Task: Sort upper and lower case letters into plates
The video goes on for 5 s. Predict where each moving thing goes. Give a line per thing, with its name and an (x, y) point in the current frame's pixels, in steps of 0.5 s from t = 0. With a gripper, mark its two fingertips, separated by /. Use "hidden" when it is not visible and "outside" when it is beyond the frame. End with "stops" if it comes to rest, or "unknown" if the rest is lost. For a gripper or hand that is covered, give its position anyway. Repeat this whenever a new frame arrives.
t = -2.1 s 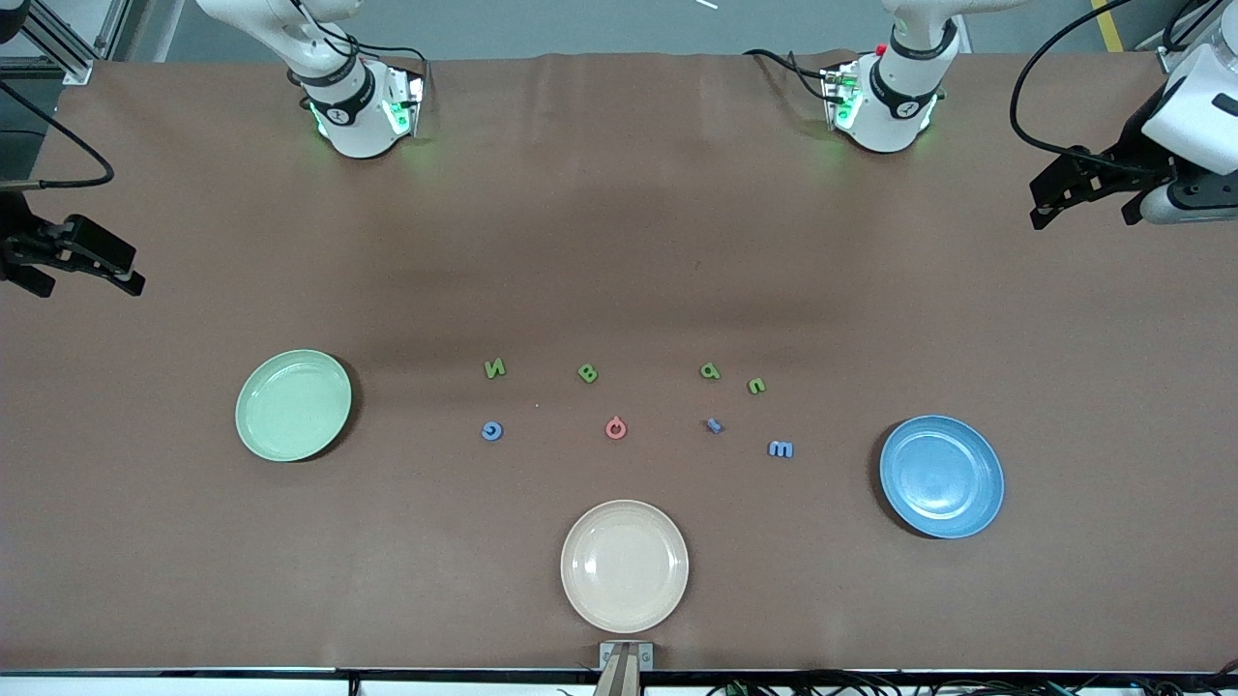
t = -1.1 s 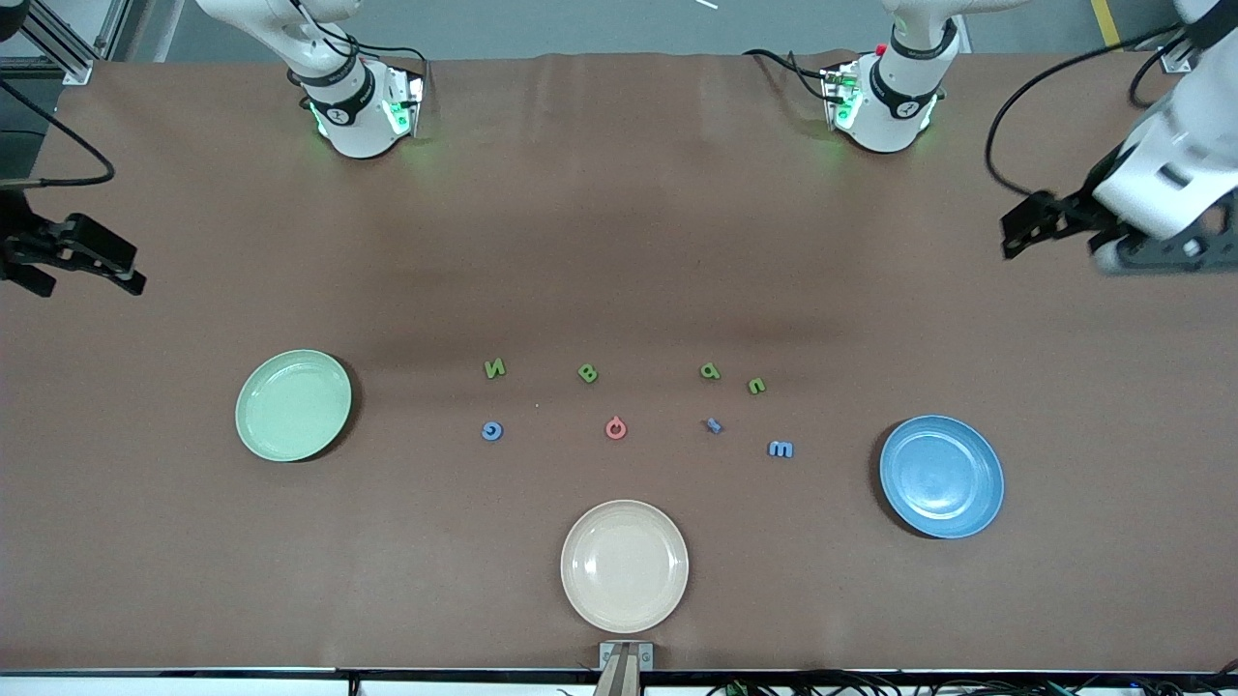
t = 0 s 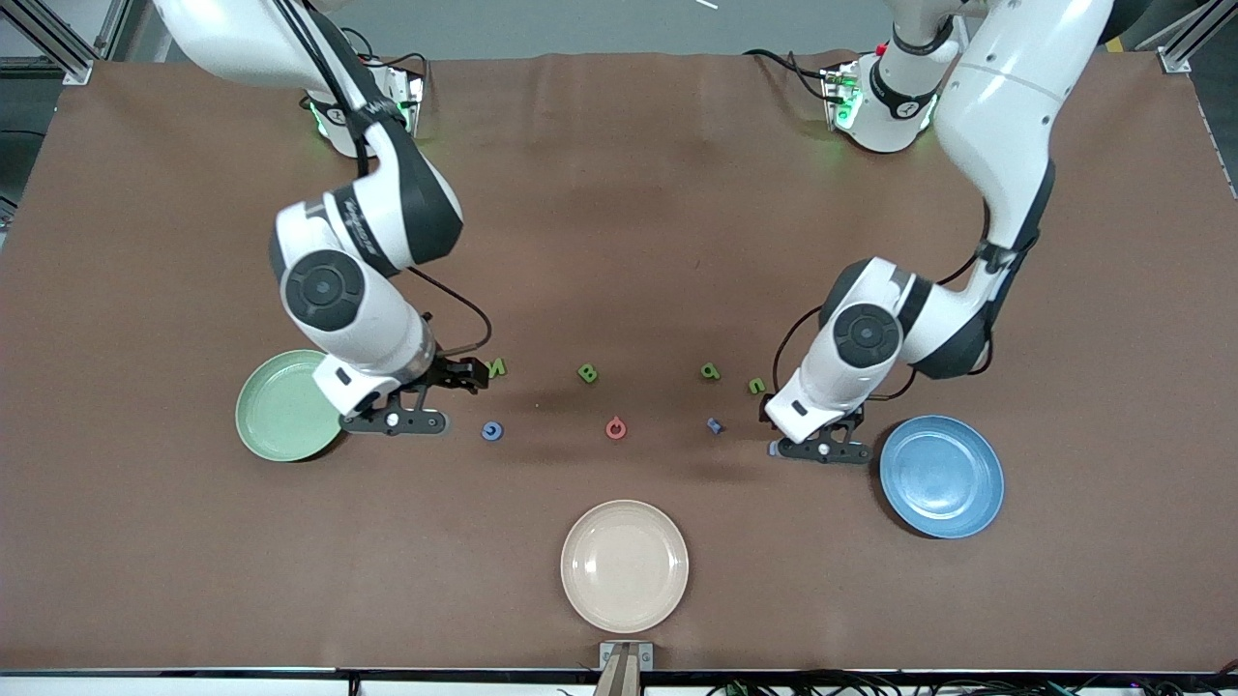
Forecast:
blue letter G: (491, 431) (491, 431) (491, 431) (491, 431) (491, 431) (491, 431) (491, 431) hidden hidden hidden (307, 393)
blue letter m: (780, 449) hidden hidden hidden hidden hidden (950, 474) stops
robot's left gripper: (776, 424)/(824, 428) (766, 444)/(807, 447) (771, 450)/(800, 452) (833, 475)/(856, 476) (936, 476)/(961, 479) (905, 450)/(960, 451) (772, 417)/(823, 408) (741, 397)/(776, 388) (744, 393)/(772, 385) (753, 386)/(765, 383) (813, 419)/(827, 415)
robot's right gripper: (413, 386)/(474, 388) (455, 396)/(508, 400) (466, 409)/(516, 413) (473, 416)/(512, 420) (474, 422)/(510, 426) (474, 428)/(503, 432) (481, 430)/(499, 432) (421, 429)/(442, 428) (300, 415)/(319, 411) (293, 402)/(312, 398) (301, 392)/(319, 388)

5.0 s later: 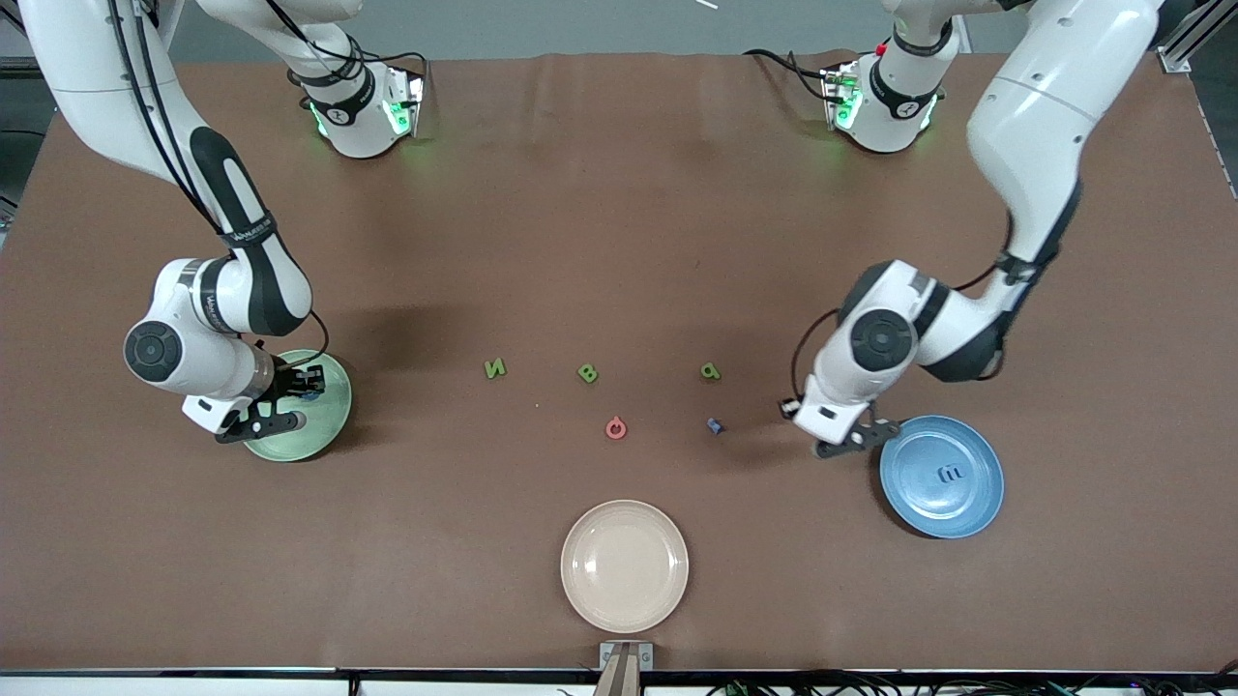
green letter p: (710, 371) (710, 371) (710, 371) (710, 371) (710, 371) hidden hidden hidden hidden hidden (938, 441)
robot's left gripper: (803, 413)/(817, 408) (909, 456)/(925, 454) (917, 460)/(960, 460) (809, 443)/(864, 437) (713, 414)/(760, 395) (692, 387)/(727, 367) (699, 377)/(713, 369) (763, 414)/(777, 407) (916, 450)/(933, 447) (906, 461)/(956, 451) (787, 447)/(835, 428)
robot's right gripper: (301, 393)/(319, 388) (289, 391)/(331, 381) (403, 368)/(458, 368) (514, 379)/(566, 388) (551, 415)/(602, 422) (593, 419)/(644, 421) (594, 426)/(635, 426) (599, 429)/(635, 429) (603, 432)/(631, 430) (605, 434)/(626, 432) (599, 441)/(620, 440)

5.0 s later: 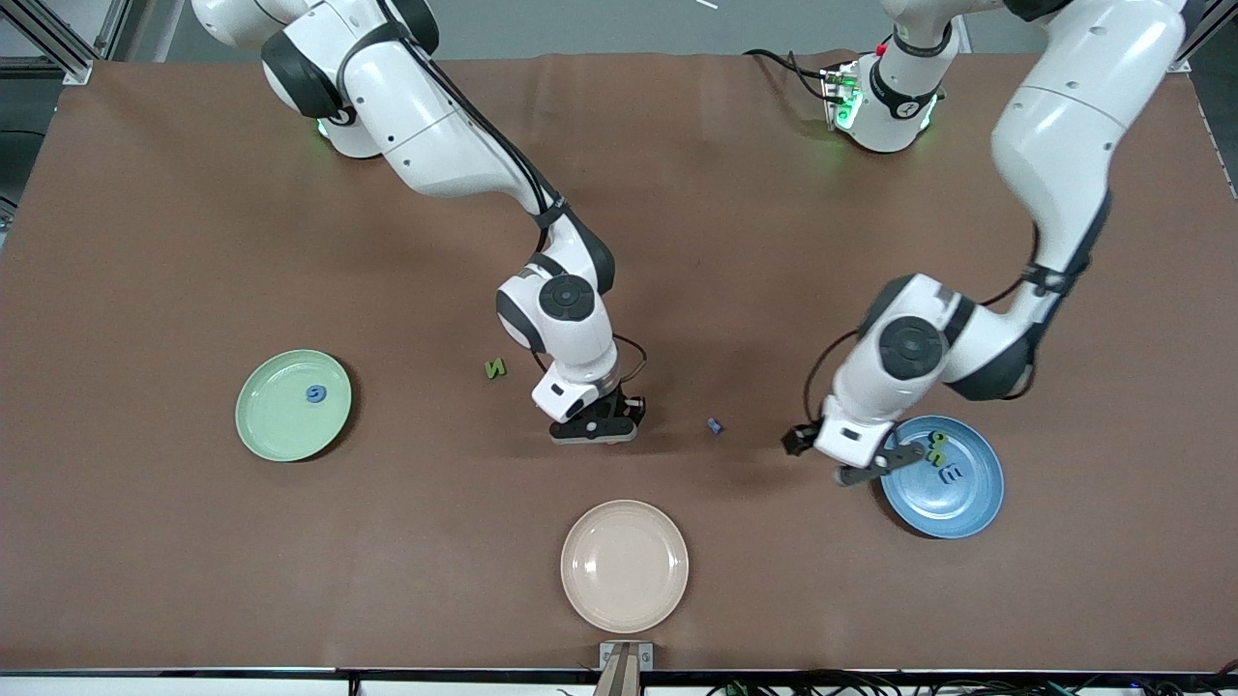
blue letter i: (714, 425) hidden hidden hidden hidden hidden hidden (930, 476) stops
robot's left gripper: (798, 449)/(847, 431) (716, 435)/(751, 415) (712, 430)/(730, 419) (724, 432)/(728, 429) (812, 462)/(817, 460) (932, 469)/(939, 468) (931, 475)/(975, 467) (1022, 445)/(1094, 429) (1064, 341)/(1151, 339) (1057, 259)/(1144, 258) (1049, 247)/(1134, 243)
robot's right gripper: (601, 439)/(622, 437) (568, 449)/(589, 448) (488, 422)/(510, 419) (363, 408)/(385, 402) (275, 424)/(294, 416) (294, 437)/(312, 429) (286, 441)/(319, 429) (354, 397)/(407, 394) (467, 365)/(519, 354) (466, 379)/(515, 363) (470, 379)/(515, 363)

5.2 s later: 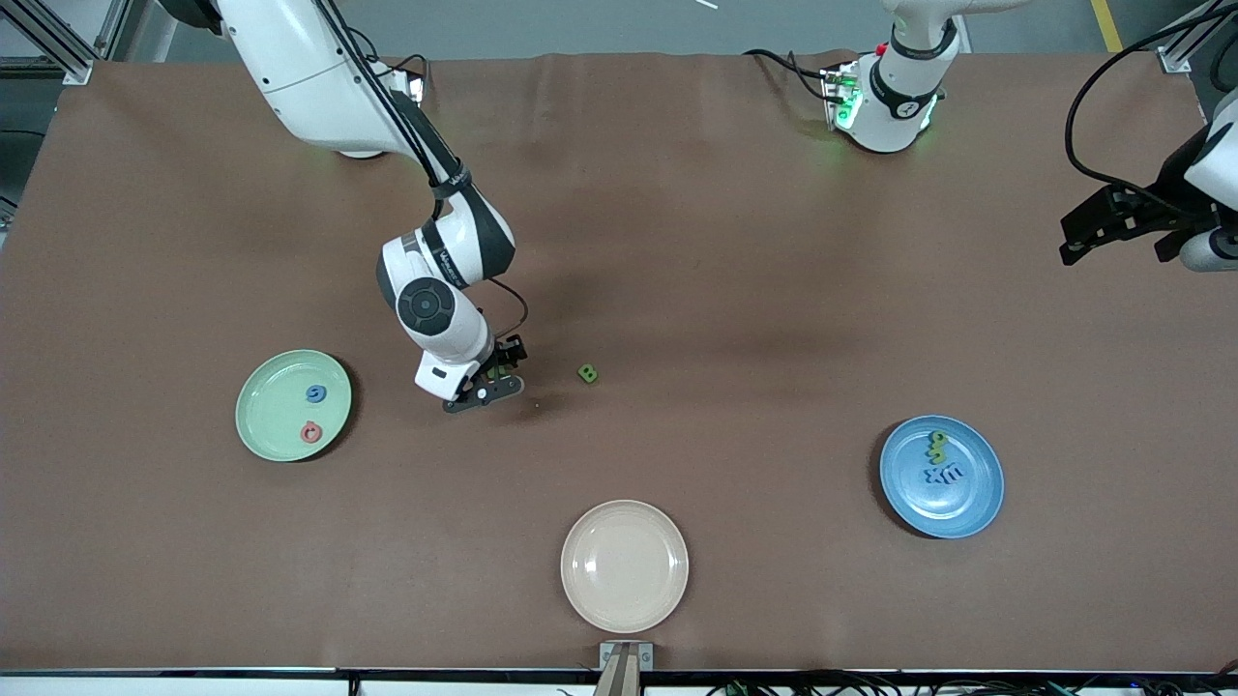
green letter N: (495, 367) (495, 367) hidden hidden hidden hidden hidden (292, 391) stops
robot's left gripper: (1064, 259)/(1151, 255) (1063, 264)/(1150, 260) (1055, 267)/(1142, 264) (1046, 279)/(1131, 277) (1051, 275)/(1138, 273) (1053, 275)/(1140, 273) (1054, 273)/(1141, 272) (1055, 273)/(1143, 271) (1055, 273)/(1143, 271) (1058, 273)/(1146, 270) (1065, 272)/(1154, 269)
robot's right gripper: (473, 376)/(513, 363) (478, 374)/(509, 364) (483, 372)/(507, 363) (485, 369)/(502, 363) (369, 363)/(388, 356) (288, 376)/(305, 369) (271, 393)/(288, 387) (274, 394)/(299, 384) (314, 364)/(370, 356) (511, 321)/(562, 337) (562, 346)/(605, 369)

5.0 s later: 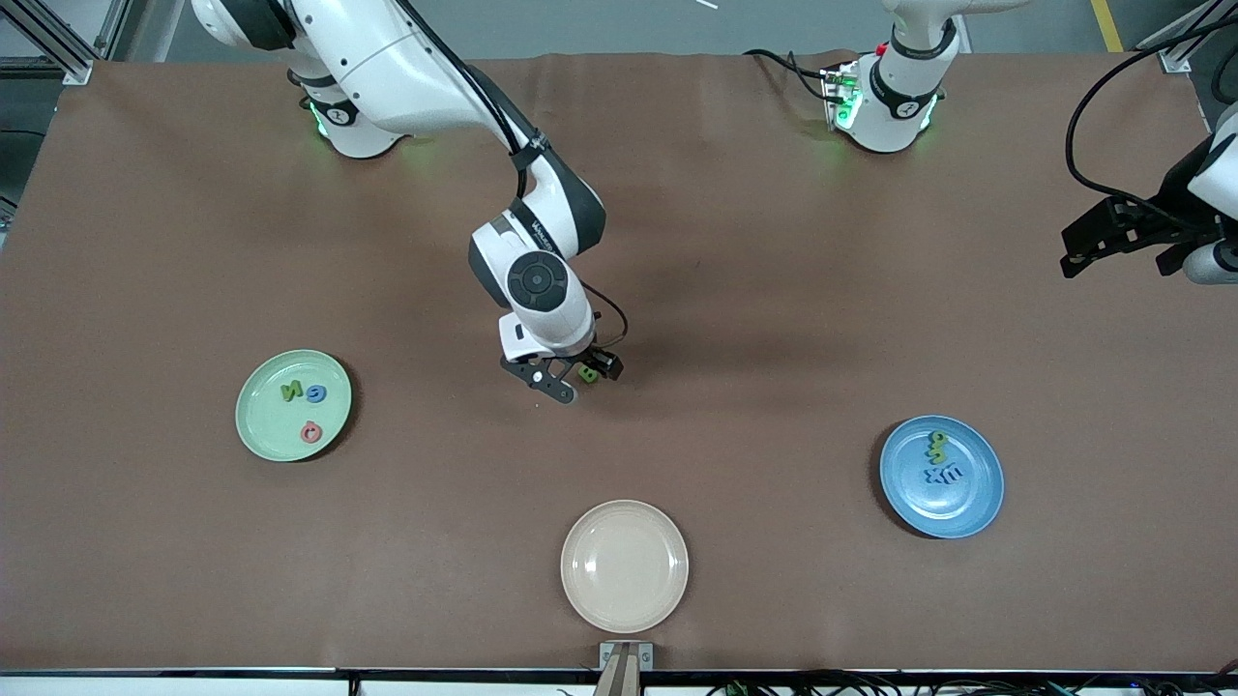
green letter B: (588, 373) hidden hidden hidden hidden hidden hidden hidden hidden hidden (313, 435)
robot's right gripper: (562, 347)/(606, 370) (567, 356)/(603, 376) (571, 362)/(604, 381) (575, 364)/(602, 380) (579, 368)/(600, 379) (580, 370)/(597, 379) (542, 372)/(561, 381) (402, 398)/(423, 402) (281, 440)/(302, 437) (298, 442)/(318, 438) (294, 432)/(324, 427)

